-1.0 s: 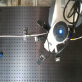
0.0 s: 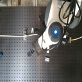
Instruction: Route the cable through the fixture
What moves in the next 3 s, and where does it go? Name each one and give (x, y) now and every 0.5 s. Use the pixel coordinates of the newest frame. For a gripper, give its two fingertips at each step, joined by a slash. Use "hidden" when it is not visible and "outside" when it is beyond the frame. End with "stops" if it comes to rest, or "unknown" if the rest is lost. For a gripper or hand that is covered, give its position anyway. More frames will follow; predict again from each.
white cable with colored marks: (42, 34) (42, 33) (41, 33) (41, 32) (41, 31) (41, 31) (42, 32)
robot's right gripper: (49, 37)/(50, 37) (47, 36)/(47, 36) (44, 36)/(45, 36) (44, 34)/(45, 34) (44, 34)/(45, 34) (44, 34)/(45, 34) (45, 33)/(46, 33)

